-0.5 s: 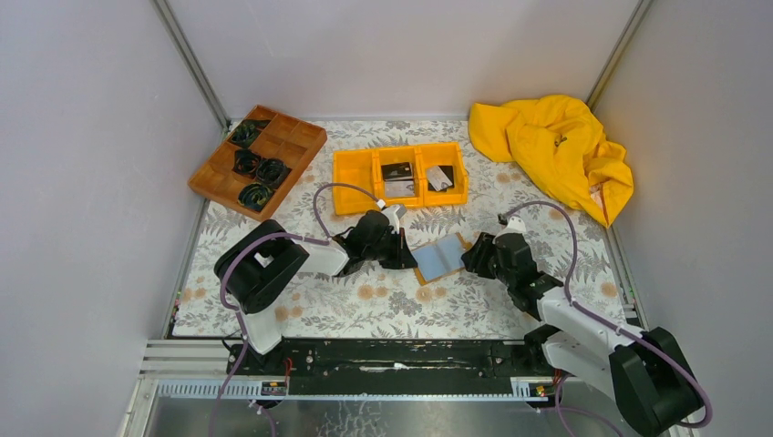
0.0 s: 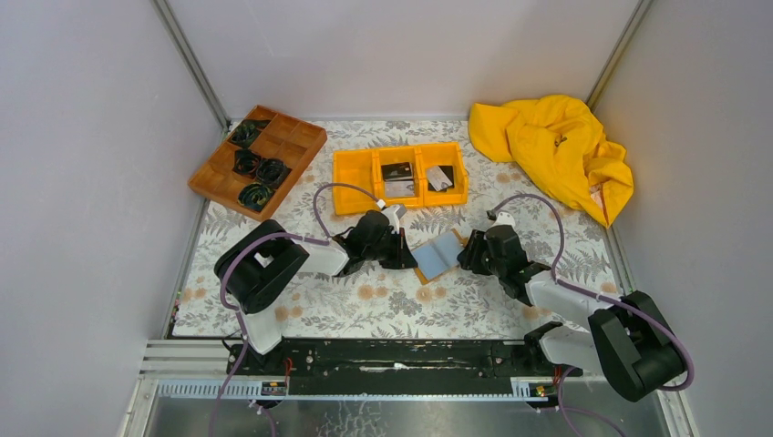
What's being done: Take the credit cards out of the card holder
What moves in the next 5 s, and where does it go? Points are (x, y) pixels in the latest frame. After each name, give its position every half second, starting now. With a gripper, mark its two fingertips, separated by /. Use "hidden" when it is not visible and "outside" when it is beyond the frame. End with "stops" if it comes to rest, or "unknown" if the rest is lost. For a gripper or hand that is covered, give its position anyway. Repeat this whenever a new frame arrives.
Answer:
orange card holder with blue sleeves: (438, 256) (437, 254) (435, 251) (432, 249) (427, 245) (425, 244) (424, 244) (422, 245) (419, 244) stops
robot's left gripper: (417, 263)/(417, 263) (417, 263)/(417, 263) (418, 263)/(418, 263) (417, 263)/(417, 263) (400, 246)/(400, 246) (399, 246)/(400, 246) (400, 247)/(401, 247) (407, 250)/(409, 250) (410, 242)/(412, 243) (409, 239)/(410, 239) (393, 237)/(395, 237)
robot's right gripper: (458, 257)/(469, 258) (457, 256)/(457, 256) (447, 250)/(450, 250) (446, 233)/(456, 233) (458, 226)/(462, 226) (449, 238)/(452, 239) (442, 240)/(444, 240) (438, 240)/(440, 240) (433, 244)/(435, 244) (424, 251)/(426, 251) (419, 243)/(421, 243)

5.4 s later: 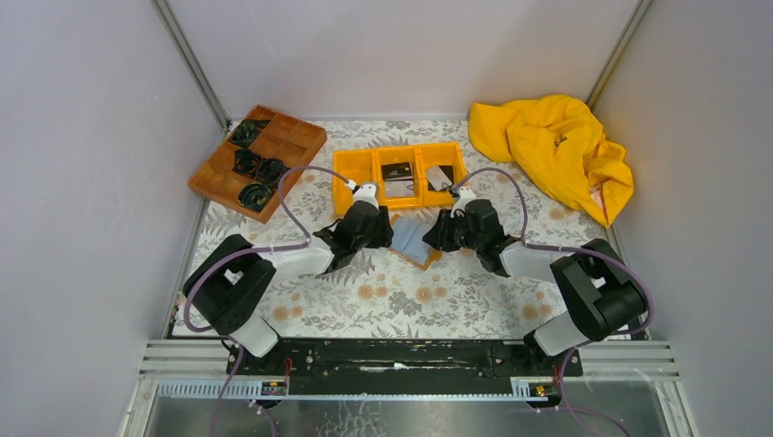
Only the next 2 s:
robot's right gripper: (424, 238)/(428, 237) (450, 227)/(467, 227) (468, 221)/(490, 224) (472, 224)/(486, 226) (463, 226)/(490, 229)

